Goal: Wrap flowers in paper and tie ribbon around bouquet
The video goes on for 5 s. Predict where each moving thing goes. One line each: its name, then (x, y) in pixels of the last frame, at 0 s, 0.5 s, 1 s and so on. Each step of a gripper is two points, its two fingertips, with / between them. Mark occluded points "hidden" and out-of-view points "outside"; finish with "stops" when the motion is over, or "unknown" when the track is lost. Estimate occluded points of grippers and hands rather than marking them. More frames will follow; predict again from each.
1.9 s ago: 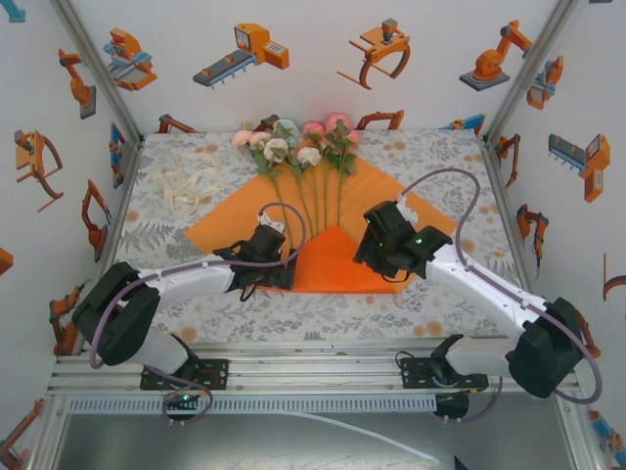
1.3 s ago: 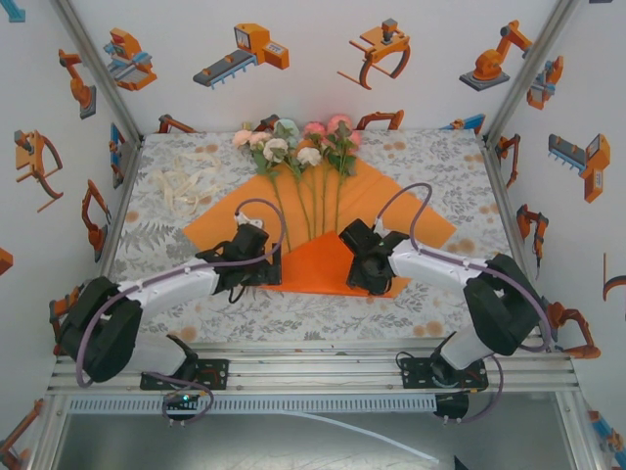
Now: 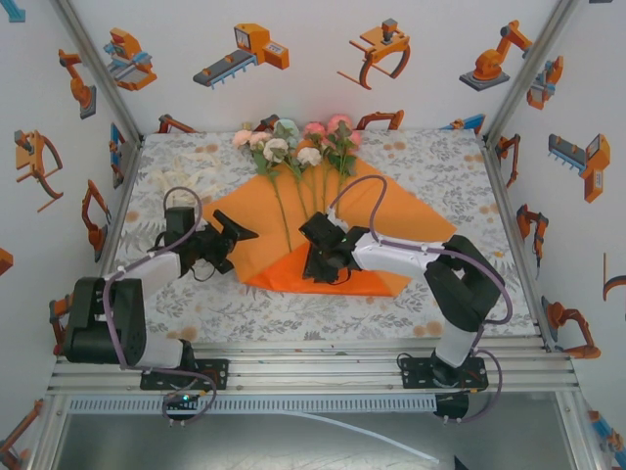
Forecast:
orange wrapping paper: (325, 231) (333, 229) (341, 228) (347, 228) (352, 228) (356, 229) (359, 229) (359, 229) (361, 232) stops
robot's left gripper: (235, 249)/(245, 228) (243, 243)/(245, 240) (267, 227)/(267, 227) (285, 223)/(286, 223) (287, 219)/(300, 215) (245, 197)/(264, 189) (277, 203)/(285, 200) (281, 202)/(289, 198) (272, 195)/(279, 190) (257, 181)/(263, 176) (286, 219)/(291, 215)
robot's right gripper: (309, 262)/(320, 266) (311, 268)/(312, 269) (308, 272)/(309, 272) (296, 264)/(317, 265) (302, 251)/(303, 251) (327, 259)/(327, 259) (335, 256)/(347, 262) (285, 238)/(290, 240) (314, 259)/(317, 260) (311, 260)/(316, 261) (306, 272)/(310, 273)

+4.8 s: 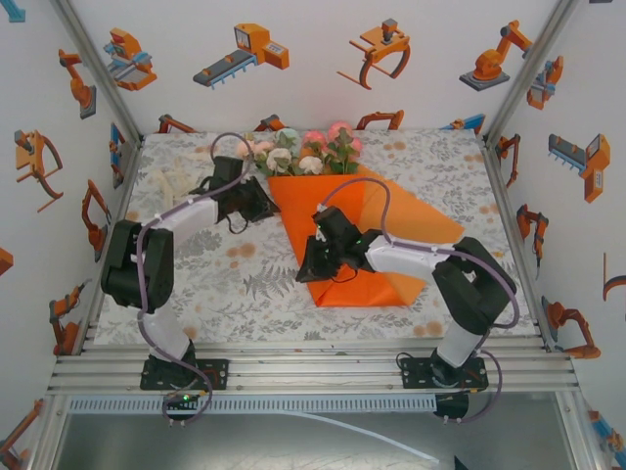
robot's left gripper: (267, 202)/(273, 198) (284, 218)/(288, 215) (276, 204)/(280, 201) (280, 217)/(286, 214) (326, 235)/(333, 233) (355, 256)/(363, 256) (356, 263)/(363, 263) stops
robot's right gripper: (299, 264)/(303, 265) (314, 280)/(318, 281) (320, 273)/(323, 274) (334, 278)/(338, 279) (360, 258)/(368, 260) (451, 225)/(480, 244) (437, 226)/(461, 241) (416, 236)/(435, 254) (410, 252)/(424, 274) (415, 264)/(431, 289) (422, 250)/(441, 274)

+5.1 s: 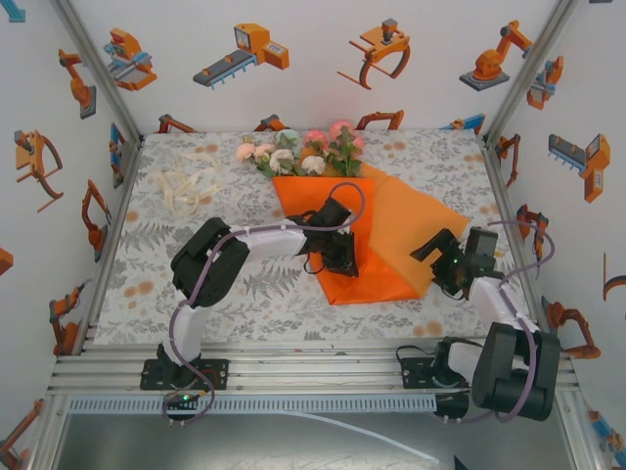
orange wrapping paper: (370, 233) (368, 233) (359, 229) (367, 233) (367, 233) (367, 233) (359, 233) (361, 231) (360, 233) (355, 230) (349, 227)
robot's right gripper: (425, 245)/(445, 269) (440, 235)/(458, 260) (426, 211)/(434, 233) (453, 189)/(475, 210) (442, 180)/(466, 194) (431, 192)/(452, 208) (409, 213)/(422, 232) (395, 244)/(408, 262) (390, 266)/(400, 273) (392, 280)/(395, 281) (367, 252)/(389, 255)

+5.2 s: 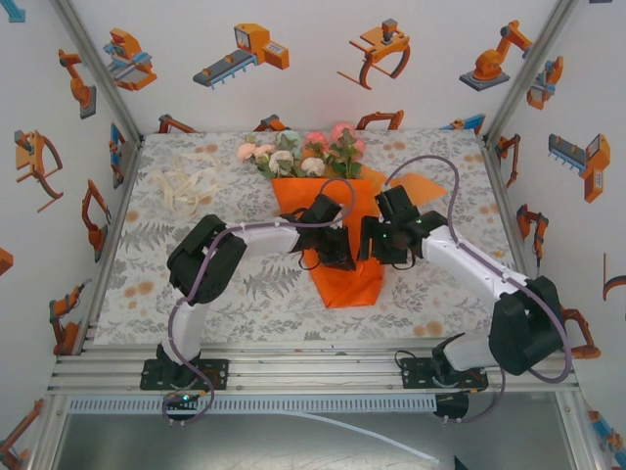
orange wrapping paper: (347, 226) (341, 229) (337, 231) (335, 231) (329, 226) (328, 227) (325, 227) (322, 227) stops
robot's left gripper: (349, 256)/(356, 255) (345, 255)/(352, 253) (322, 240)/(330, 236) (302, 251)/(310, 247) (305, 249)/(312, 245) (283, 245)/(291, 241) (299, 222)/(305, 217) (291, 228)/(297, 224) (289, 227)/(294, 223) (286, 227)/(293, 222) (298, 223)/(308, 219)
robot's right gripper: (362, 244)/(382, 246) (349, 255)/(360, 257) (353, 256)/(353, 256) (343, 248)/(343, 248) (315, 243)/(315, 243) (313, 254)/(313, 254) (312, 254)/(313, 255) (323, 241)/(330, 242) (326, 277)/(332, 278) (321, 294)/(327, 296) (331, 253)/(336, 256)

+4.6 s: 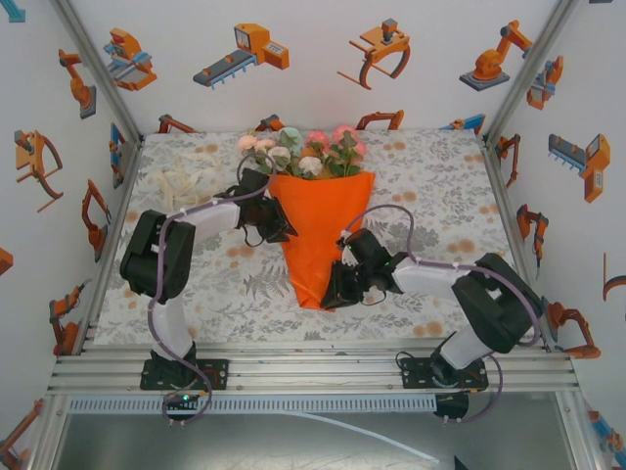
cream printed ribbon: (188, 184) (188, 184) (188, 184) (188, 184) (188, 184) (188, 184) (188, 184) (189, 186) (205, 157) (218, 154) (228, 174)
robot's left gripper: (283, 227)/(292, 222) (307, 235)/(317, 231) (296, 267)/(305, 264) (300, 267)/(308, 264) (300, 258)/(313, 254) (221, 184)/(237, 173) (184, 196)/(197, 185) (191, 186)/(191, 186) (192, 95)/(192, 95) (218, 93)/(218, 93) (232, 102)/(232, 102)
robot's right gripper: (322, 290)/(327, 292) (332, 256)/(337, 259) (352, 241)/(357, 244) (372, 185)/(376, 189) (390, 138)/(394, 143) (359, 182)/(375, 191) (355, 213)/(372, 221) (352, 210)/(368, 218) (309, 201)/(329, 196) (282, 182)/(303, 167) (250, 187)/(265, 174)

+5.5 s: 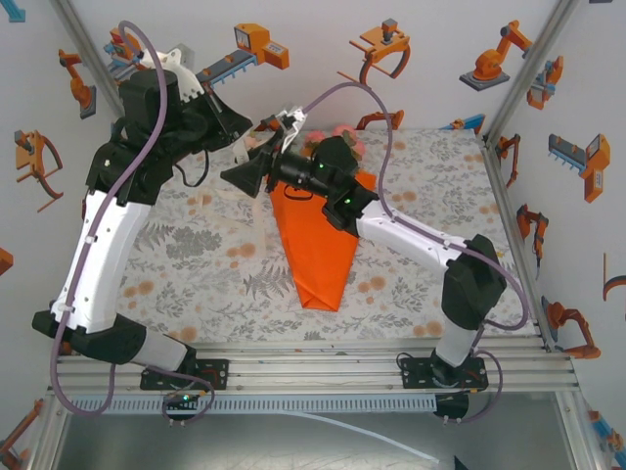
cream printed ribbon: (238, 194) (225, 176) (224, 190) (315, 211) (294, 253) (275, 291) (267, 305) (268, 303) (268, 303) (273, 299) (281, 295)
robot's left gripper: (238, 103)/(238, 103) (207, 67)/(207, 67) (143, 57)/(143, 57) (214, 139)/(214, 139) (225, 216)/(225, 216) (172, 251)/(172, 250) (170, 247)/(170, 246) (182, 237)/(182, 237) stops
robot's right gripper: (229, 154)/(240, 143) (227, 190)/(231, 187) (261, 214)/(261, 214) (381, 149)/(381, 149) (366, 224)/(366, 224) (304, 270)/(320, 265) (338, 282)/(354, 278) (300, 315)/(313, 304) (300, 323)/(311, 313) (310, 309)/(310, 309) (453, 220)/(453, 220)

